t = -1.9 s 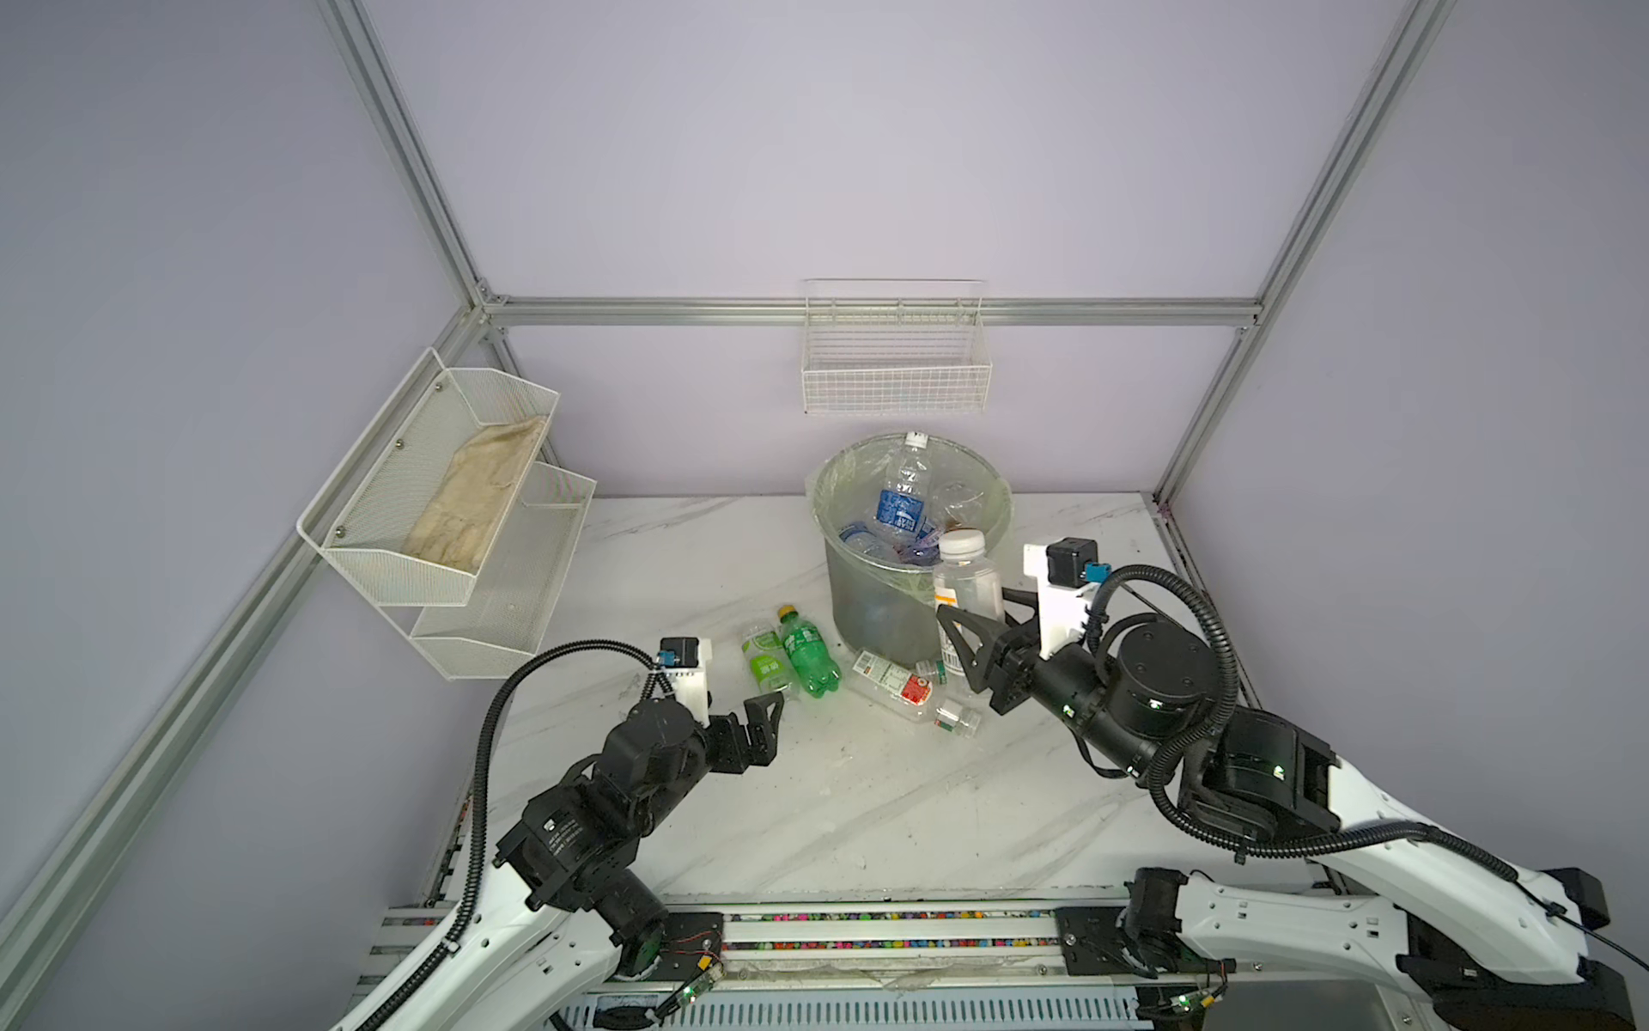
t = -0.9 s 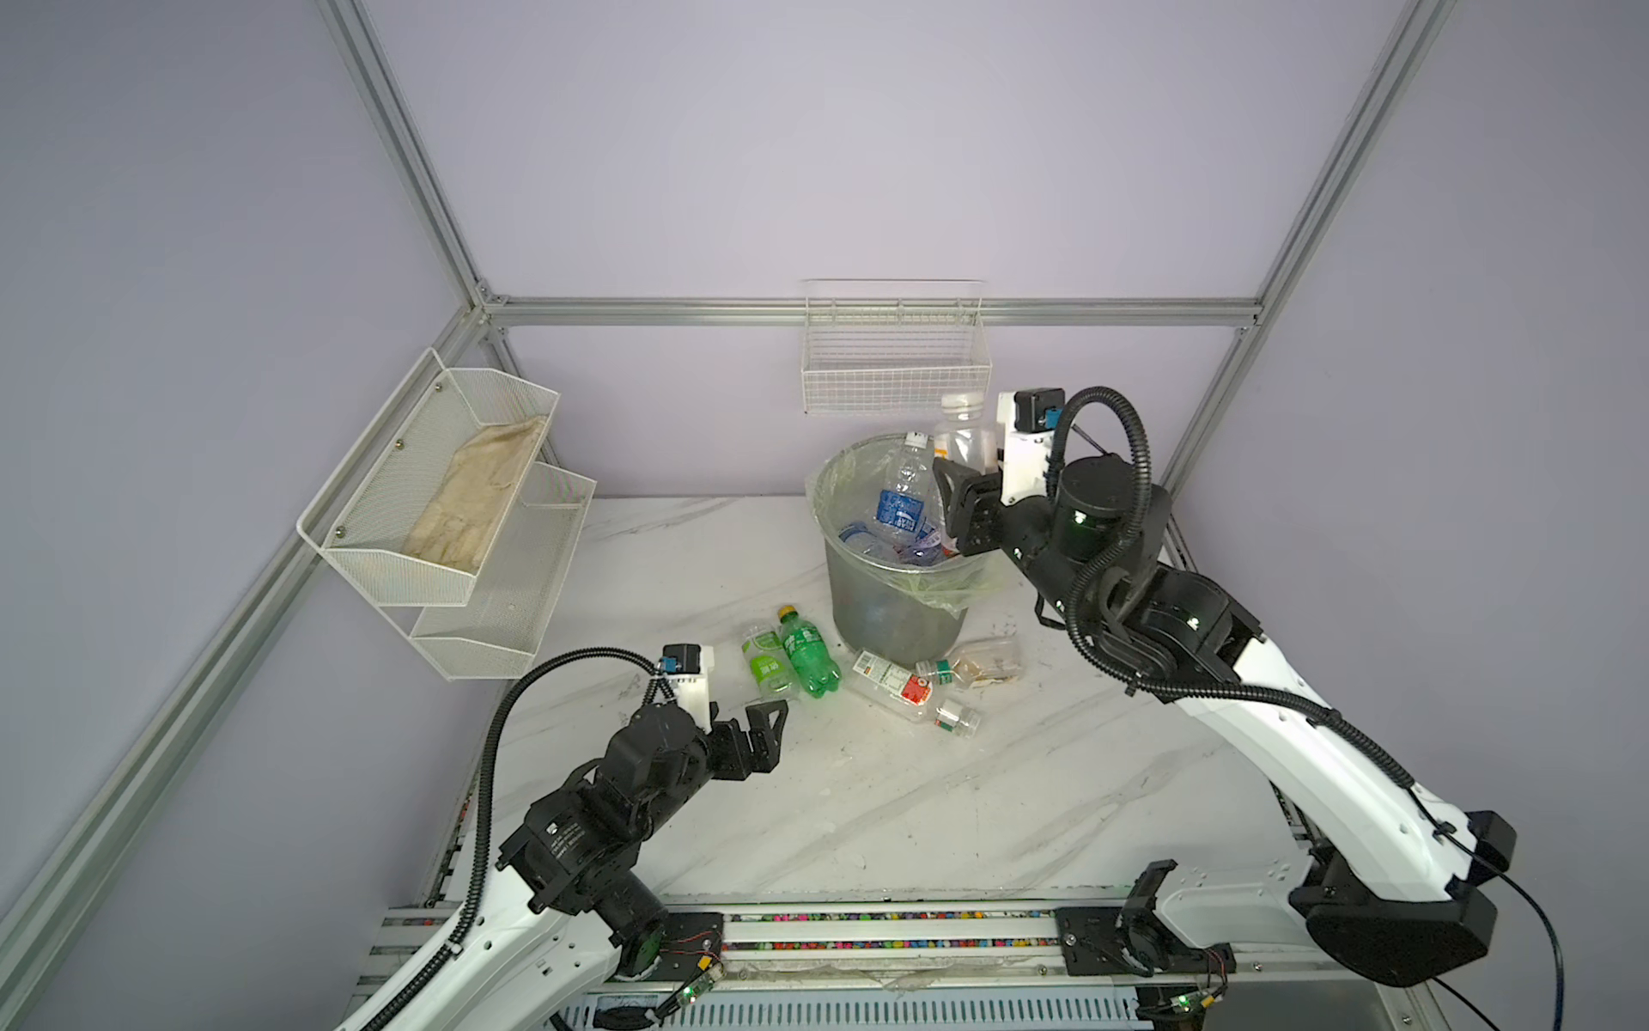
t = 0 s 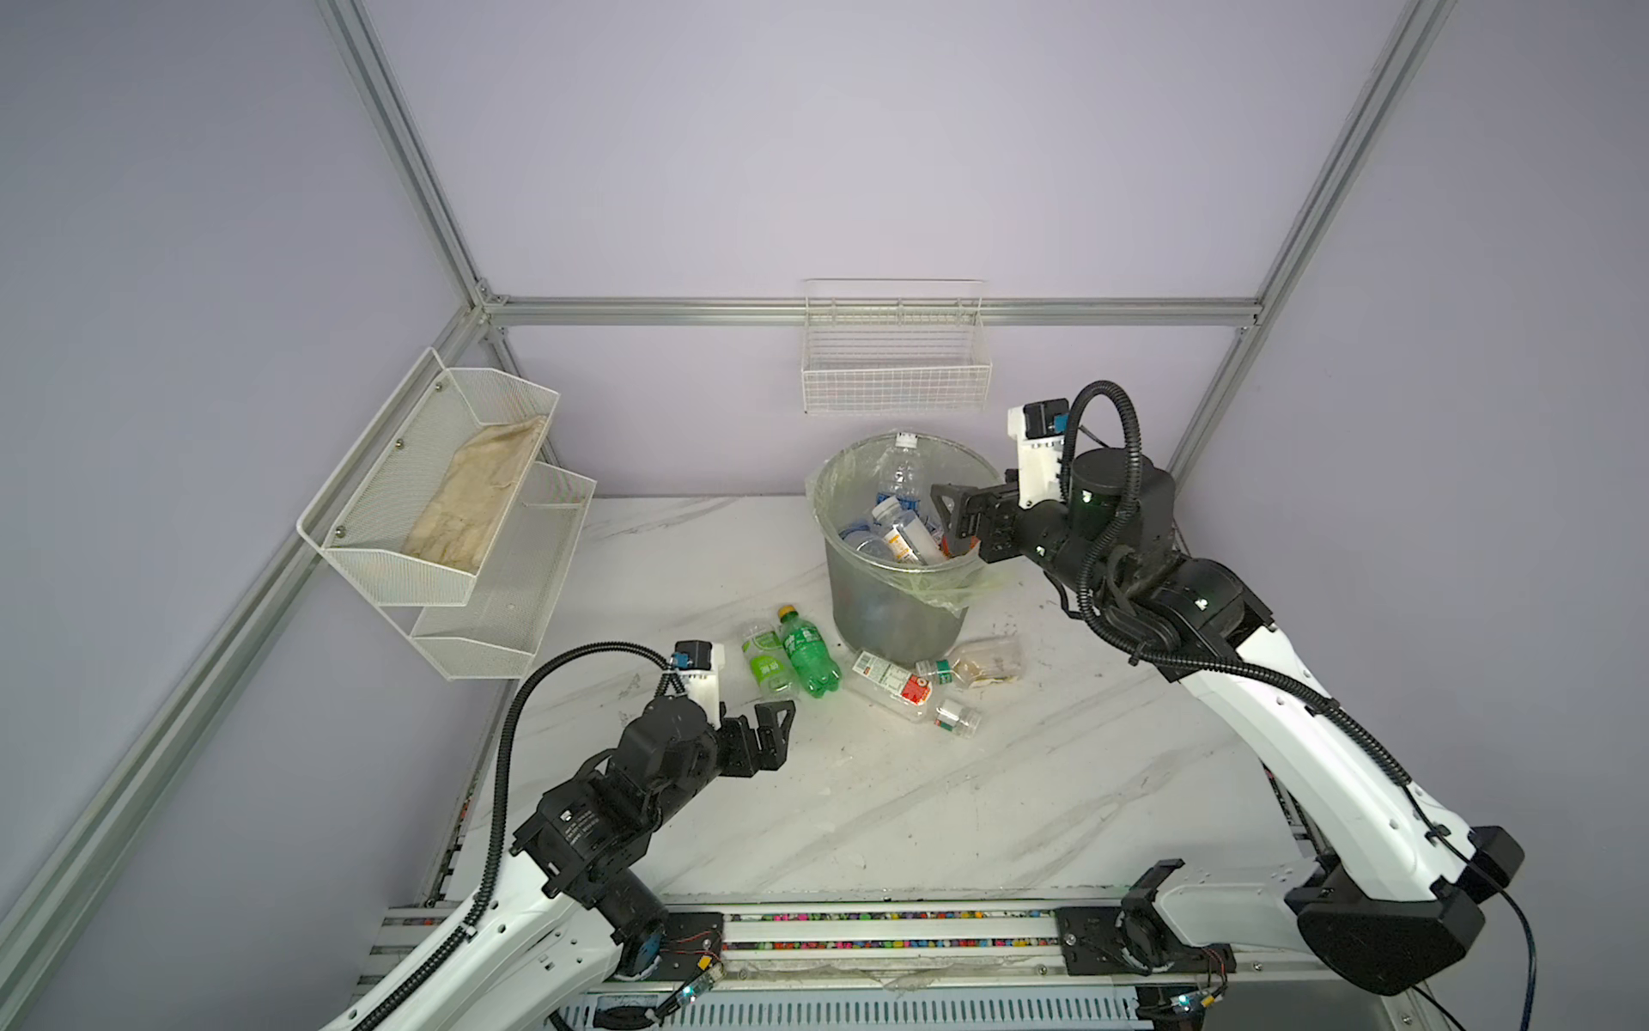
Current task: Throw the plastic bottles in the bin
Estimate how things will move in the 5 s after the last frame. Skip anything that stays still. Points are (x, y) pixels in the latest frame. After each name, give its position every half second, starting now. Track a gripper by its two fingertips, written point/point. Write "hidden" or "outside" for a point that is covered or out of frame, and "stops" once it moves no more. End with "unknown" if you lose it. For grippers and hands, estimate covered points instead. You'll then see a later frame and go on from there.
clear bottle with lime label: (768, 662) (768, 662) (768, 662) (768, 662) (768, 662) (763, 664) (757, 663) (746, 628) (737, 557) (749, 470) (797, 421)
robot's left gripper: (728, 706)/(793, 707) (737, 716)/(803, 713) (726, 694)/(790, 680) (736, 673)/(792, 657) (740, 676)/(789, 664) (743, 670)/(784, 660) (743, 670)/(773, 663) (738, 638)/(767, 630) (721, 559)/(751, 554) (737, 457)/(769, 459) (797, 410)/(831, 419)
robot's right gripper: (932, 491)/(1003, 477) (936, 558)/(998, 536) (944, 608)/(1001, 586) (960, 624)/(1014, 604) (963, 630)/(1016, 611) (965, 632)/(1018, 613) (965, 633)/(1018, 614) (968, 635)/(1021, 618) stops

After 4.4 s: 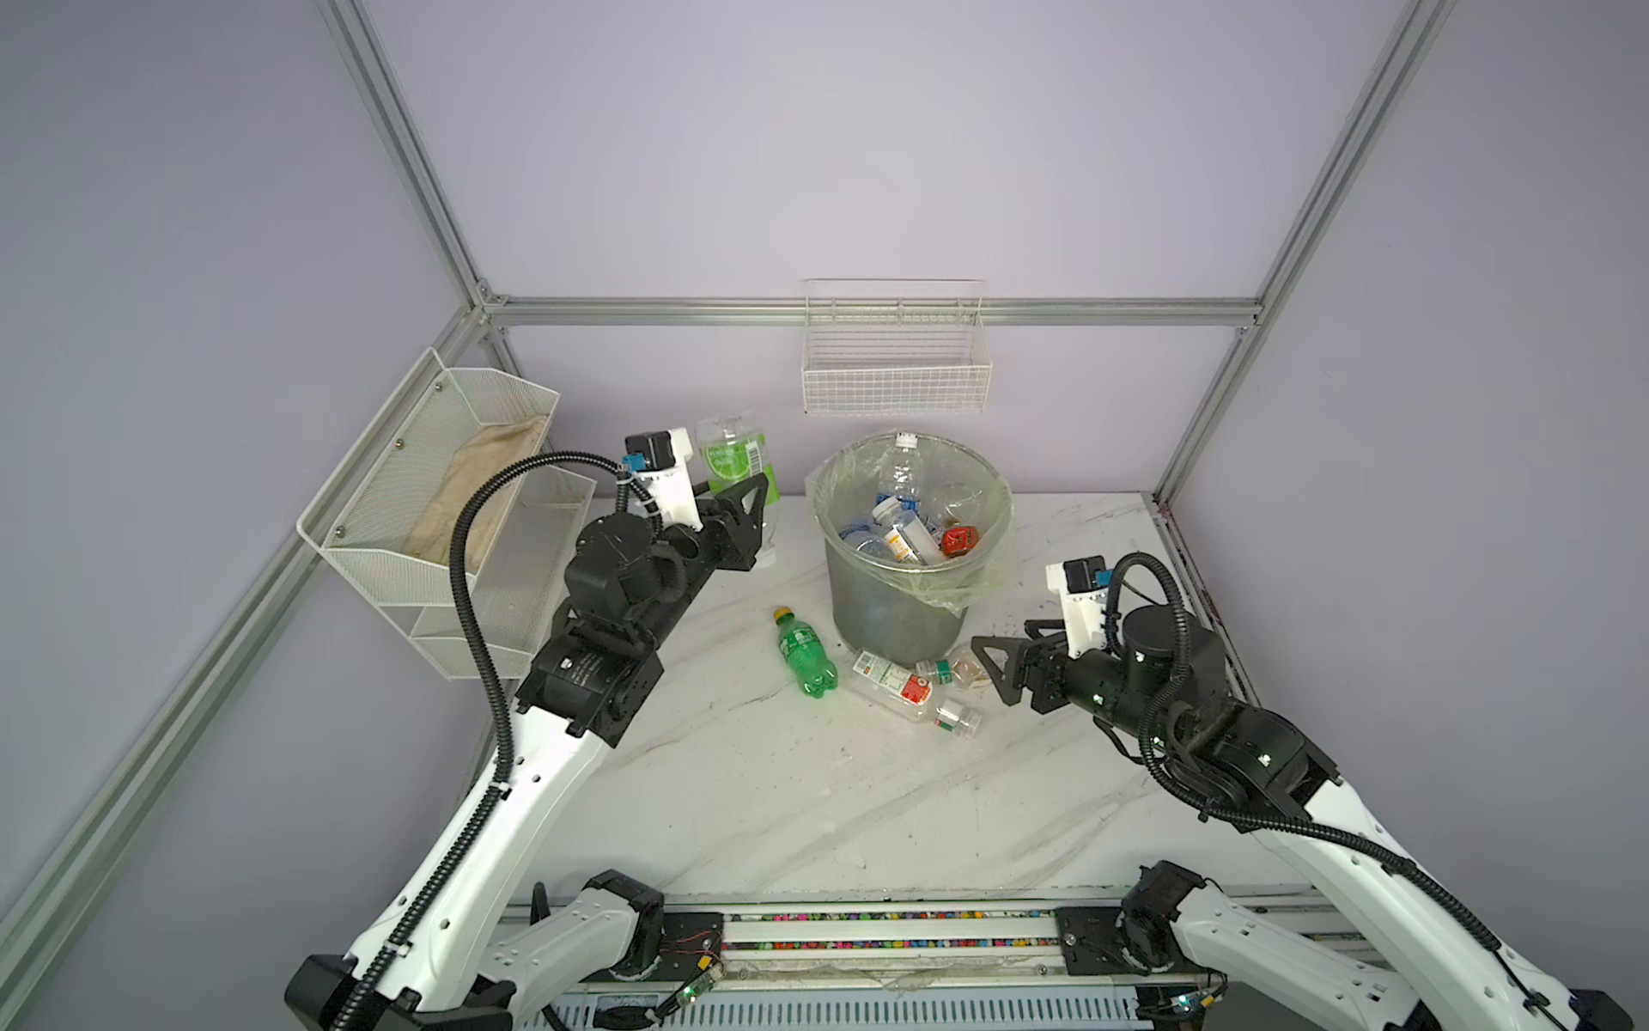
clear bottle with lime label: (739, 479) (787, 430) (835, 381) (866, 423) (872, 468) stops
robot's left gripper: (731, 478)/(762, 478) (784, 418)/(818, 426) (822, 381)/(856, 391) (860, 406)/(890, 416) (846, 435)/(914, 465) (784, 383)/(871, 418) (752, 483)/(832, 514) (732, 581)/(805, 602) (723, 632)/(791, 647) (718, 651)/(784, 663) (717, 652)/(783, 664)
robot's right gripper: (973, 643)/(1024, 627) (975, 643)/(1026, 627) (978, 643)/(1029, 627) (977, 644)/(1028, 627) (976, 649)/(1025, 631) (969, 651)/(1023, 634) (948, 679)/(1002, 664) (931, 714)/(983, 702) (920, 719)/(970, 709) (911, 731)/(955, 721) (888, 762)/(927, 749)

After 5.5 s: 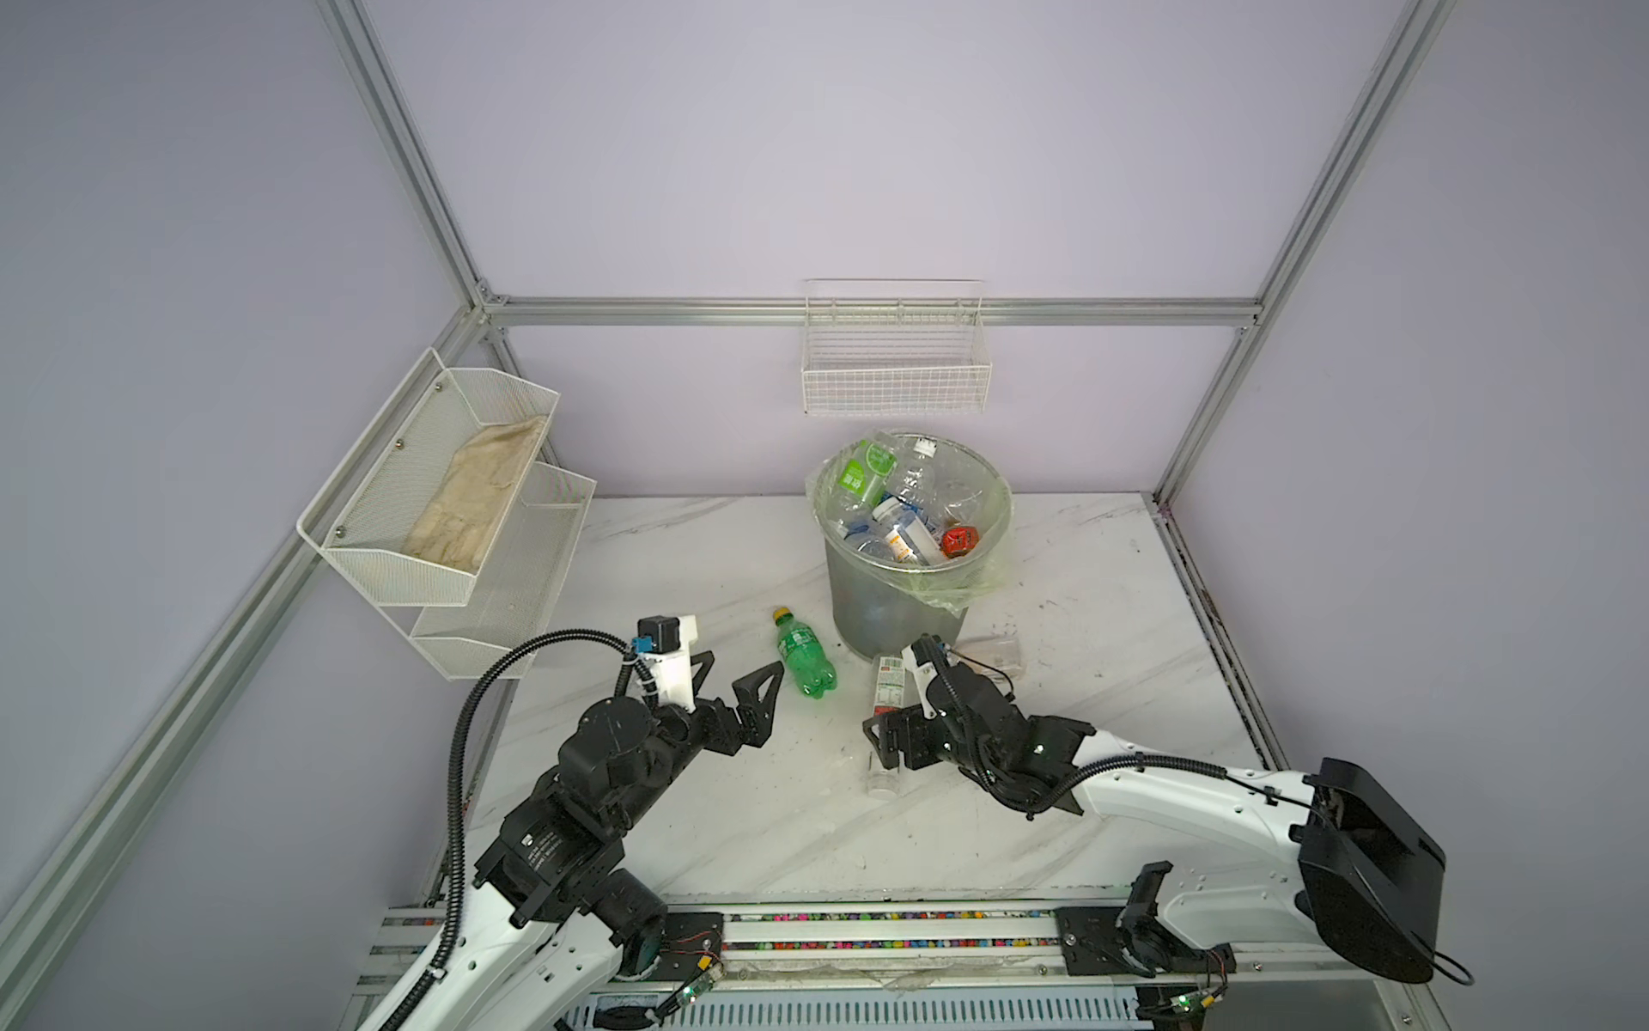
clear bottle with red and white label: (886, 717) (886, 717) (888, 719) (891, 724) (895, 675) (936, 592) (978, 500) (965, 446) (961, 423) (935, 477) (938, 485)
robot's right gripper: (865, 726)/(918, 712) (860, 709)/(920, 705) (859, 713)/(910, 709) (861, 716)/(893, 711) (849, 675)/(882, 669) (944, 558)/(979, 553) (936, 487)/(981, 483) (935, 426)/(980, 425) (931, 393)/(971, 394) (902, 442)/(971, 441) (957, 419)/(1034, 421)

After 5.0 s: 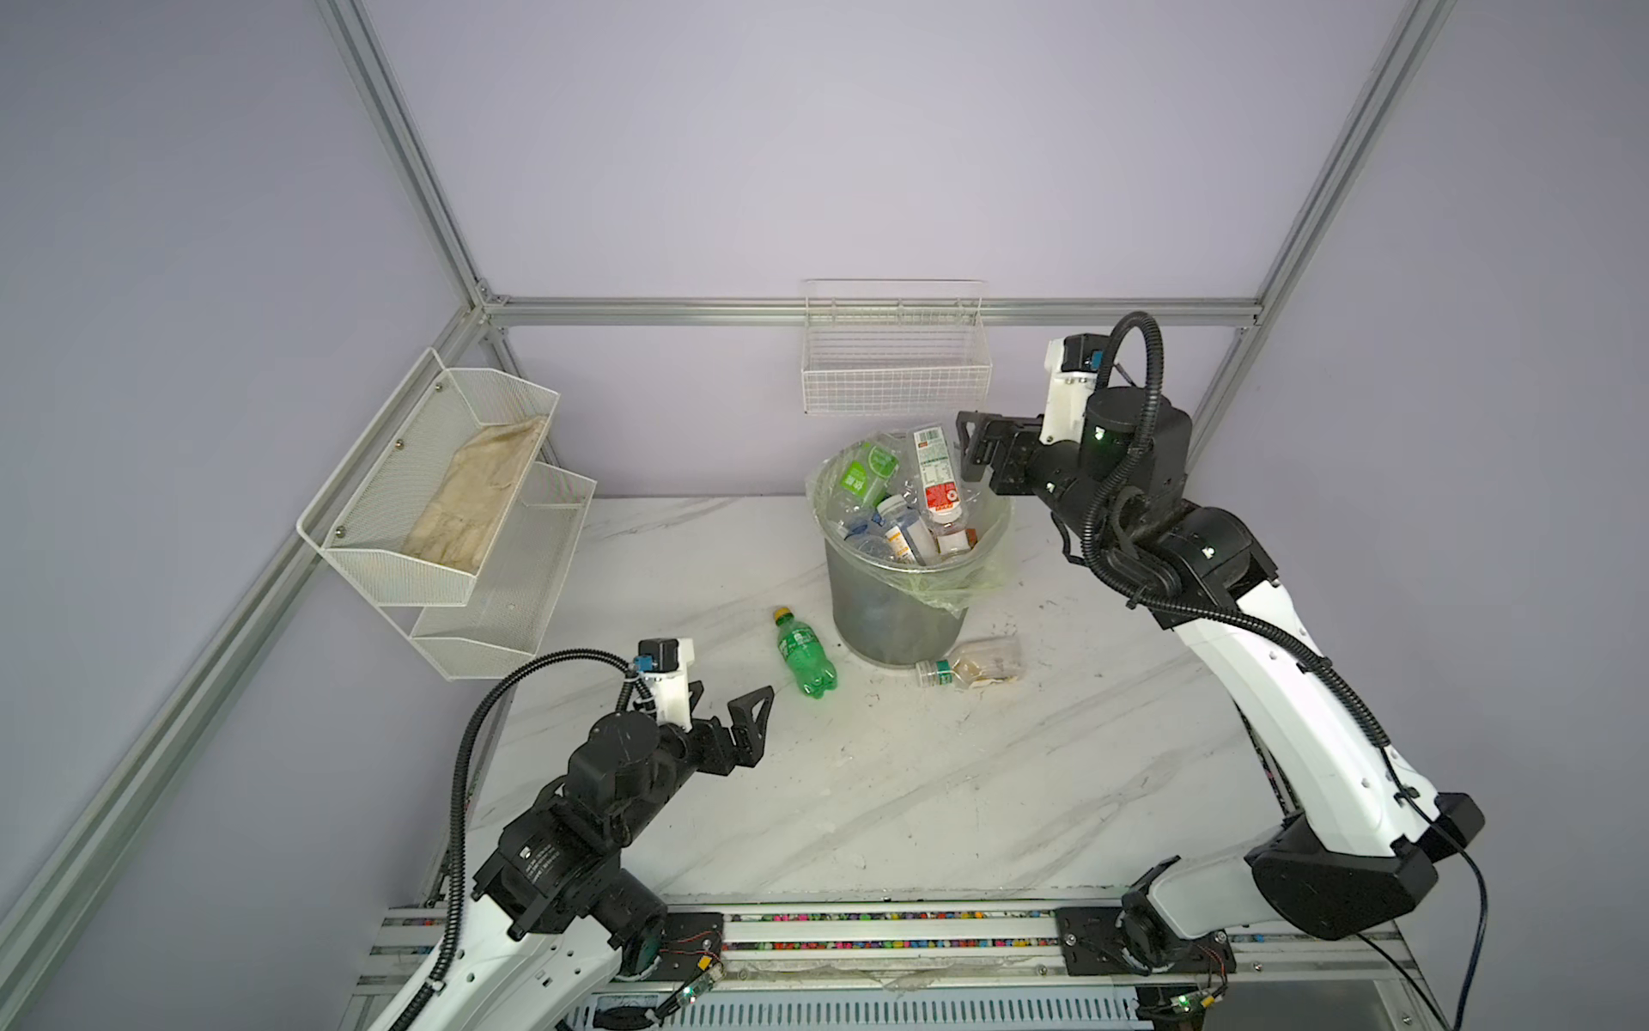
green bottle with yellow cap: (804, 655) (804, 655) (804, 655) (804, 655) (804, 655) (804, 655) (803, 655) (803, 619) (813, 541) (827, 480) (854, 481)
robot's left gripper: (706, 685)/(772, 691) (729, 692)/(795, 692) (742, 702)/(807, 696) (748, 695)/(810, 684) (768, 667)/(829, 655) (779, 666)/(832, 655) (785, 662)/(827, 653) (778, 625)/(806, 620) (772, 566)/(804, 565) (816, 482)/(853, 489) (853, 459)/(889, 471)
robot's right gripper: (957, 419)/(1034, 422) (985, 518)/(1058, 520) (993, 552)/(1064, 564) (993, 577)/(1060, 595) (1015, 599)/(1080, 625) (1020, 613)/(1085, 639) stops

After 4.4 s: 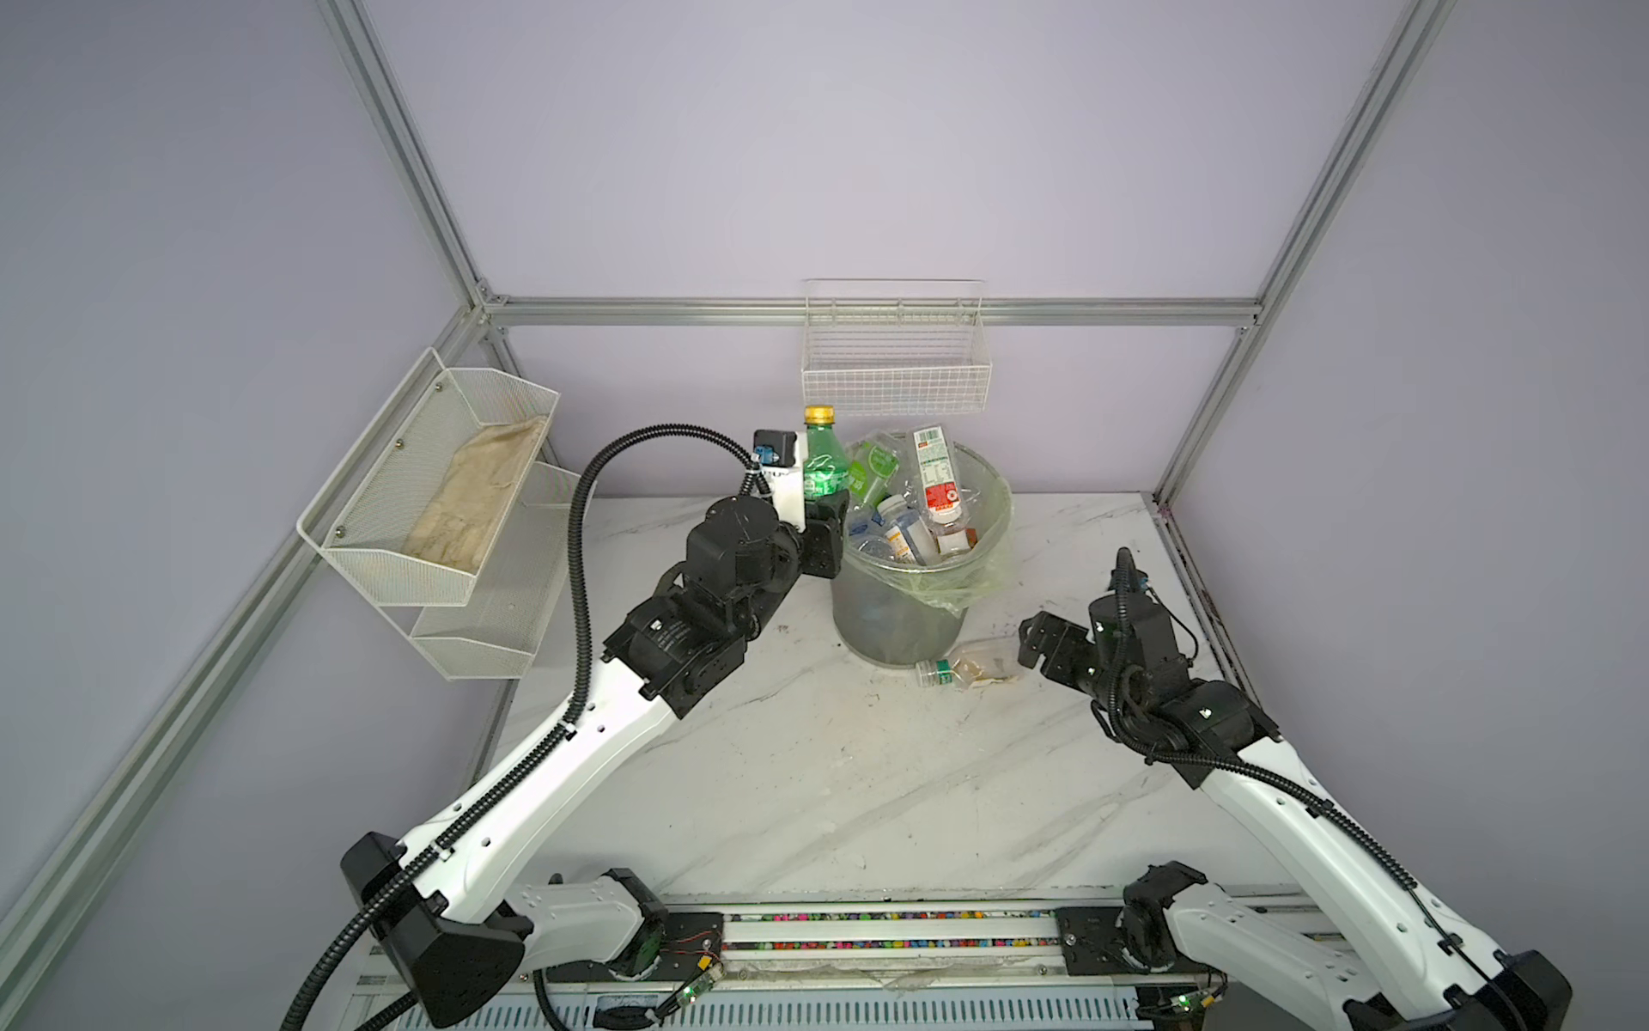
green bottle with yellow cap: (822, 479) (849, 480) (875, 481) (891, 482) stops
robot's left gripper: (808, 488)/(844, 493) (846, 467)/(882, 478) (873, 445)/(919, 463) (839, 415)/(916, 443) (805, 445)/(885, 476) (755, 527)/(834, 553) (725, 561)/(805, 581) (713, 589)/(792, 606) (700, 624)/(776, 636) (694, 638)/(769, 649) (688, 642)/(763, 651)
robot's right gripper: (1024, 625)/(1087, 651) (1025, 625)/(1087, 651) (1027, 624)/(1089, 650) (1028, 627)/(1089, 653) (1019, 630)/(1079, 659) (1000, 638)/(1053, 678) (997, 636)/(1035, 690) (996, 636)/(1024, 697) (988, 632)/(1013, 692) (977, 641)/(998, 694) (998, 661)/(1007, 687)

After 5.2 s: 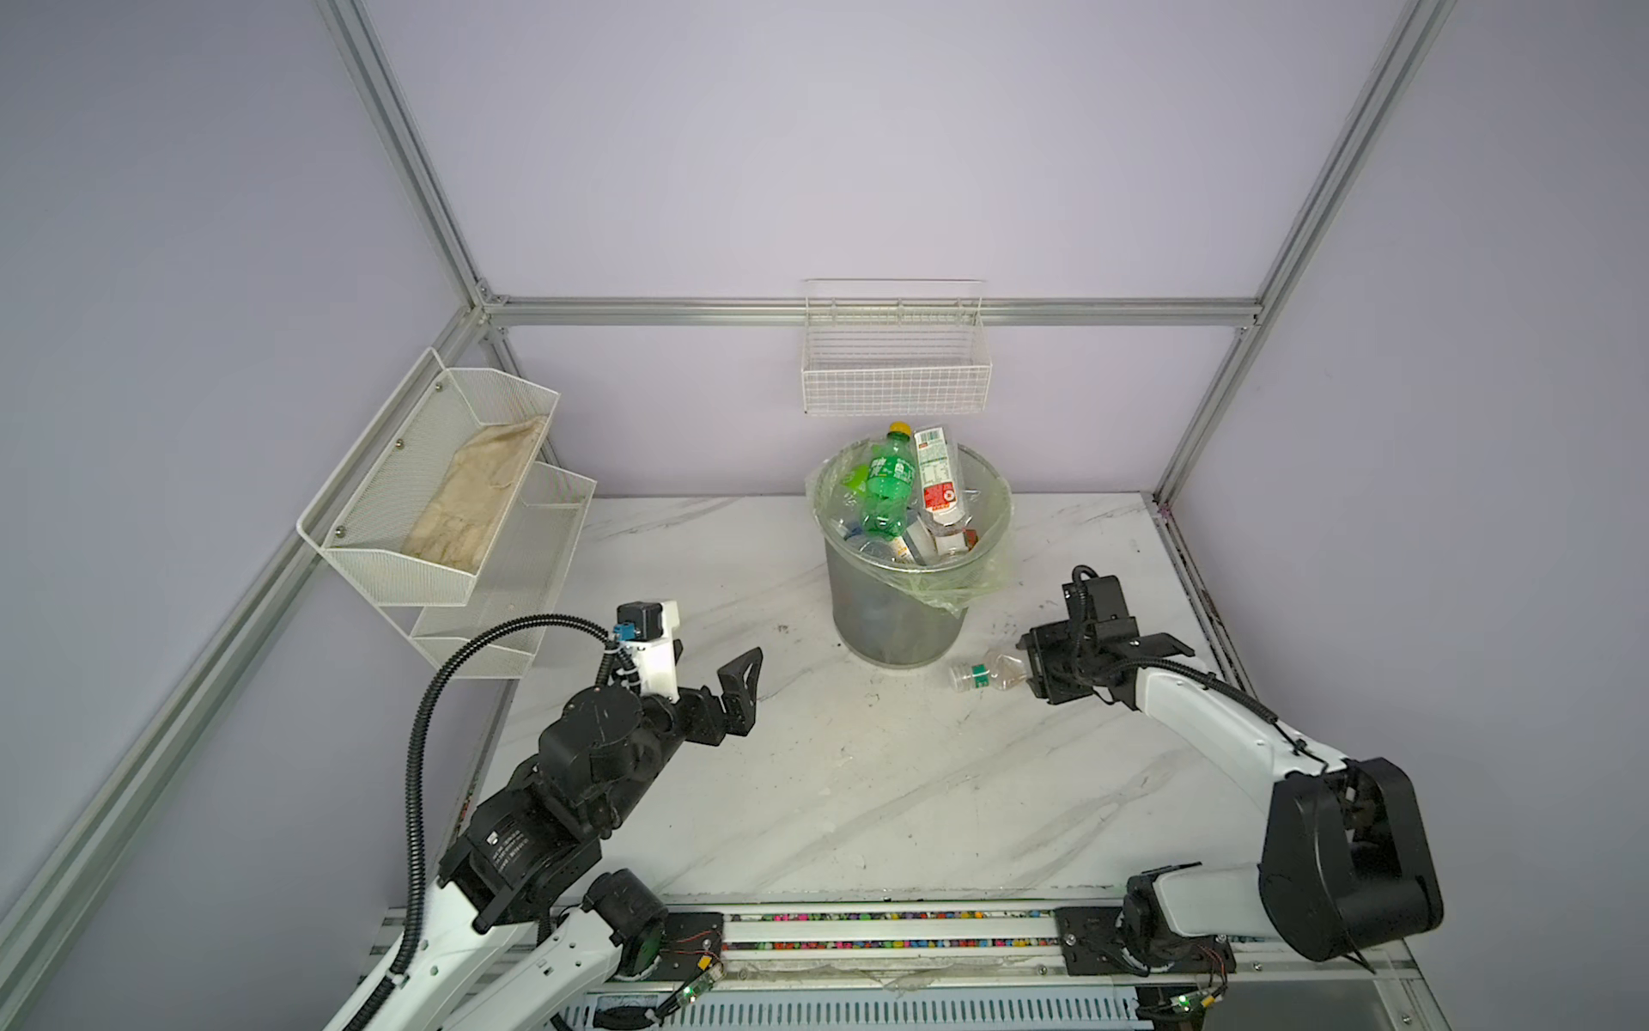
clear bottle with green neck band: (1013, 668) (1114, 597) (1111, 523) (1087, 481) (1019, 476) (959, 475) (932, 496) (937, 509) stops
robot's left gripper: (685, 644)/(761, 652) (681, 650)/(756, 658) (683, 663)/(756, 668) (684, 666)/(757, 671) (687, 667)/(759, 671) (682, 666)/(754, 673) (679, 667)/(751, 675) (679, 667)/(751, 675) (678, 667)/(750, 674) (681, 656)/(759, 661) (646, 645)/(725, 639)
robot's right gripper: (1023, 646)/(1029, 676) (1132, 582)/(1133, 613) (1114, 493)/(1129, 509) (1092, 458)/(1111, 466) (1002, 449)/(1028, 453) (945, 445)/(977, 447) (886, 466)/(950, 464) (944, 422)/(1020, 424) (995, 457)/(1075, 466) (1019, 530)/(1096, 538) (1052, 568)/(1130, 579)

